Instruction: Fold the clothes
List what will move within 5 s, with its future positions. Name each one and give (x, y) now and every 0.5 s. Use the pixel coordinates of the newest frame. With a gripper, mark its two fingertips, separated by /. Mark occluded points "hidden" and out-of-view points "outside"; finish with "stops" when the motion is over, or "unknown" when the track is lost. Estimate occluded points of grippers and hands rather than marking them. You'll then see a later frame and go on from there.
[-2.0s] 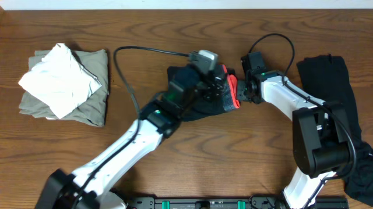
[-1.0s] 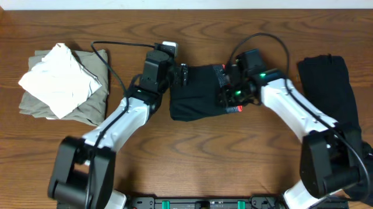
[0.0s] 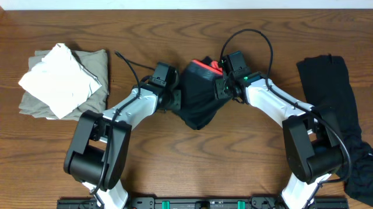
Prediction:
black shorts with red-trimmed waistband: (201, 94) (198, 102) (194, 107) (193, 109) (193, 106) (195, 101) (198, 101) (200, 102) (156, 97) (111, 76) (92, 71)
robot's left gripper: (174, 104)/(181, 104) (177, 122)/(183, 121) (158, 96)/(181, 97) (157, 101)/(178, 101) (169, 102)/(188, 104) (173, 104)/(191, 105) (186, 101)/(197, 101) (192, 108)/(193, 108) (139, 97)/(140, 97) (92, 70)/(93, 69) (79, 65)/(80, 64)
robot's right gripper: (216, 86)/(231, 84) (217, 85)/(235, 82) (214, 88)/(229, 83) (203, 112)/(214, 108) (203, 107)/(215, 103) (208, 101)/(220, 97) (208, 101)/(220, 97) (209, 103)/(221, 98) (237, 85)/(253, 81) (245, 90)/(263, 86) (245, 90)/(263, 86)

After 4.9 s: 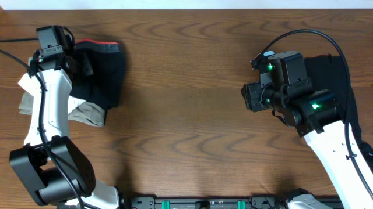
black shorts with red-trimmed waistband: (96, 73) (74, 65) (65, 64) (62, 62) (62, 61) (63, 71) (61, 81) (62, 82) (62, 82) (61, 80) (64, 78)
robot's left gripper: (79, 67)/(80, 67) (57, 56)/(58, 56) (37, 72)/(38, 72) (43, 58)/(44, 57) (42, 52)/(43, 52) (49, 80)/(50, 80) (38, 100)/(48, 84) (20, 103)/(32, 83) (15, 72)/(19, 65) (45, 72)/(48, 64) (56, 67)/(60, 55)
robot's right gripper: (245, 90)/(263, 86) (244, 91)/(262, 87) (244, 91)/(262, 87) (244, 90)/(262, 86) (244, 90)/(262, 86) (245, 94)/(264, 90) (246, 94)/(265, 90) (246, 95)/(265, 91) stops

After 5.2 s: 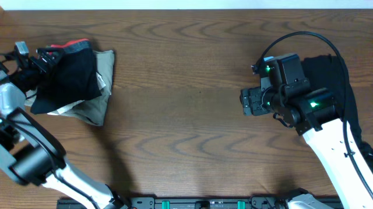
robot's left gripper: (55, 63)/(61, 51) (103, 43)/(129, 41) (123, 58)/(153, 60) (112, 86)/(145, 90) (113, 133)/(144, 137) (113, 137)/(144, 142) stops
robot's right gripper: (243, 97)/(270, 92) (242, 86)/(274, 81) (252, 77)/(284, 75) (264, 101)/(299, 100) (266, 141)/(298, 141) (268, 153)/(299, 153) (284, 147)/(316, 155) (284, 142)/(315, 150) (284, 112)/(314, 119) (278, 114)/(309, 118) (269, 117)/(302, 115)

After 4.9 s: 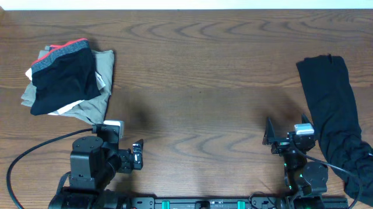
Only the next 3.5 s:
robot's left gripper: (113, 137)/(144, 142) (113, 137)/(144, 142) (113, 137)/(144, 142) (112, 143)/(142, 148) (100, 119)/(132, 121) stops

